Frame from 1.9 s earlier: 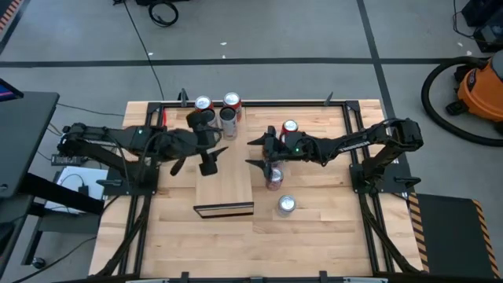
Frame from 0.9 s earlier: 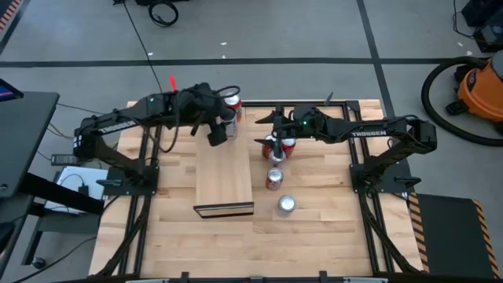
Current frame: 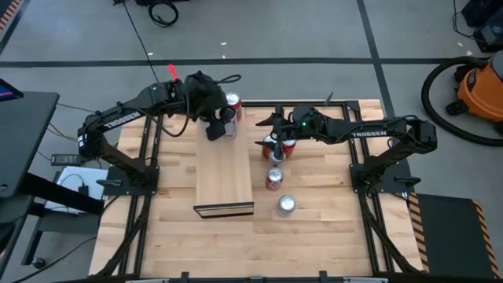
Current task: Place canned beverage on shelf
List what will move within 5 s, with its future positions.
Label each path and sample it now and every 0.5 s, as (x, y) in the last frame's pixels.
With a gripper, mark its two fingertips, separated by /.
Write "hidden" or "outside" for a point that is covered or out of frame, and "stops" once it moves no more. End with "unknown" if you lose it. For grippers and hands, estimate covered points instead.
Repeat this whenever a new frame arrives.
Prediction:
robot's left gripper: (224, 105)/(230, 121) (225, 105)/(230, 124) (226, 100)/(231, 120) (225, 105)/(230, 124) (227, 110)/(231, 127) (230, 112)/(233, 126) (231, 103)/(236, 123) (233, 128)/(231, 151) (212, 127)/(215, 149) (182, 115)/(192, 133) (179, 102)/(191, 118)
robot's right gripper: (254, 143)/(255, 126) (254, 150)/(254, 133) stops

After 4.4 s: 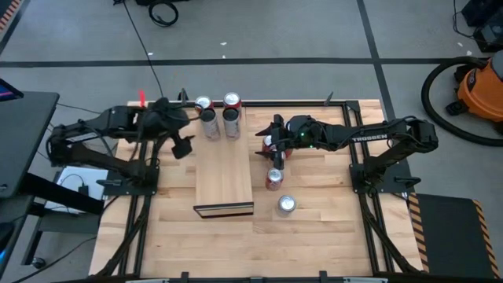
robot's left gripper: (185, 117)/(195, 136) (178, 104)/(190, 121) (175, 95)/(189, 108) (180, 97)/(193, 108) (182, 97)/(196, 107) (184, 95)/(198, 106) (186, 96)/(198, 108) (170, 91)/(183, 105) (180, 140)/(183, 156) (191, 165)/(189, 182) (194, 164)/(193, 181)
robot's right gripper: (255, 153)/(255, 136) (254, 152)/(255, 135) (254, 153)/(255, 136) (254, 153)/(255, 136) (254, 153)/(255, 136) (254, 153)/(255, 136) (254, 153)/(255, 136) (255, 155)/(255, 138) (255, 150)/(257, 132) (258, 147)/(263, 131) (269, 185)/(272, 168)

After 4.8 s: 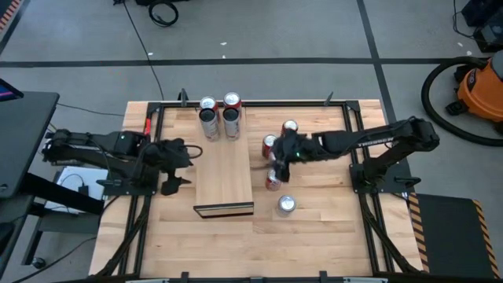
silver soda can: (286, 206) (286, 206) (286, 206) (289, 200) (291, 194) (292, 193) (292, 193) hidden hidden hidden (287, 192)
robot's left gripper: (193, 166)/(191, 183) (197, 163)/(196, 180) (201, 157)/(201, 174) stops
robot's right gripper: (266, 166)/(271, 150) (281, 202)/(283, 184) (283, 211)/(286, 193) (291, 206)/(294, 188) (291, 201)/(295, 184) (301, 195)/(304, 178) (291, 203)/(293, 187) (287, 198)/(292, 182) (288, 200)/(296, 180) (291, 202)/(292, 185) (287, 201)/(282, 184)

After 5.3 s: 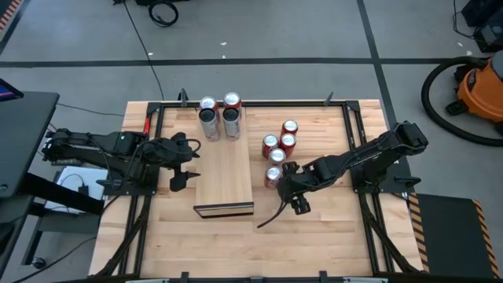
silver soda can: (285, 192) (284, 192) (283, 191) (282, 190) (282, 187) (283, 185) (283, 180) (283, 176) stops
robot's right gripper: (286, 202)/(282, 185) (281, 203)/(278, 182) (294, 191)/(292, 171) (289, 200)/(293, 179) (294, 182)/(304, 164) (293, 196)/(301, 177) (286, 192)/(297, 177) (293, 186)/(304, 170) (300, 192)/(308, 176) (296, 187)/(303, 171) (284, 185)/(292, 166)

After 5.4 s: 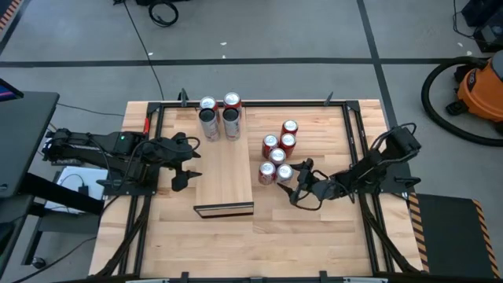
silver soda can: (283, 176) (278, 171) (272, 166) (267, 161) (241, 153) (231, 151) (232, 151) (230, 151) (223, 147) (218, 145) (214, 145)
robot's left gripper: (201, 157)/(202, 174) (200, 157)/(201, 174) (200, 158)/(201, 175) (206, 162)/(206, 179) (209, 154)/(212, 172) (210, 161)/(211, 179) (210, 161)/(210, 180) (206, 162)/(207, 180) (205, 159)/(207, 176) (204, 155)/(207, 172) (204, 153)/(207, 171)
robot's right gripper: (277, 183)/(285, 165) (275, 185)/(280, 170) (278, 180)/(282, 163) (258, 169)/(260, 151) (230, 161)/(230, 143) (226, 160)/(226, 140) (237, 158)/(238, 136) (242, 177)/(242, 157) (231, 171)/(232, 153) (227, 165)/(229, 146) (223, 165)/(225, 147)

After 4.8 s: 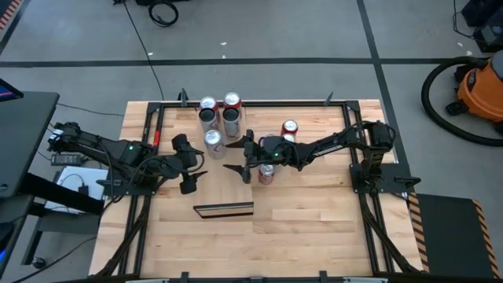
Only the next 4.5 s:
robot's left gripper: (204, 153)/(208, 171) (205, 153)/(208, 171) (209, 160)/(211, 178) (224, 161)/(228, 179) (222, 150)/(230, 166) (224, 157)/(230, 173) (224, 163)/(228, 182) (220, 164)/(223, 184) stops
robot's right gripper: (223, 165)/(226, 146) (223, 162)/(226, 144) (223, 165)/(225, 147) (236, 164)/(240, 145) (248, 167)/(253, 148) (265, 168)/(270, 150) (273, 179)/(277, 161) (271, 189)/(277, 172) (267, 197)/(271, 179) (274, 170)/(284, 154)

